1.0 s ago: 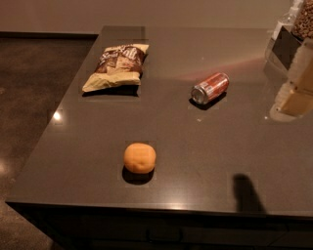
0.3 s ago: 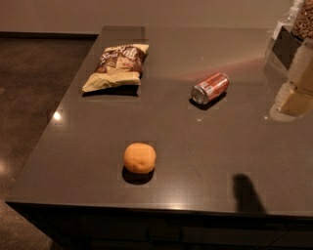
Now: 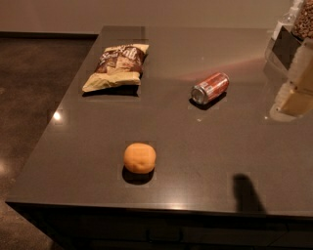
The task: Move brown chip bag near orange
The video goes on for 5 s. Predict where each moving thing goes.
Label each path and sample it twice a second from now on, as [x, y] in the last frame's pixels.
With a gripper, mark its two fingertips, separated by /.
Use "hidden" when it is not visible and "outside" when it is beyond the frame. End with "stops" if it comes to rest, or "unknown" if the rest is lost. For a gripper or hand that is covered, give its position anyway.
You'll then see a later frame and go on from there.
robot gripper: [282, 118]/[274, 113] [259, 107]/[252, 102] [192, 78]/[188, 73] [164, 76]/[162, 69] [146, 83]/[147, 70] [139, 90]/[141, 71] [131, 94]/[137, 71] [127, 94]/[136, 70] [122, 94]/[134, 70] [121, 92]/[133, 70] [126, 86]/[133, 72]

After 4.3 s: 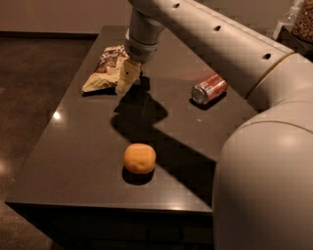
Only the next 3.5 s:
brown chip bag: [118, 68] [118, 68] [119, 67] [120, 68] [124, 72] [127, 76] [134, 83] [142, 91]
robot gripper: [120, 94]/[133, 69] [124, 88]/[133, 71] [129, 82]/[133, 73] [135, 79]/[136, 74] [144, 79]/[144, 74] [153, 79]/[152, 74] [163, 83]/[161, 78] [172, 90]/[170, 84]

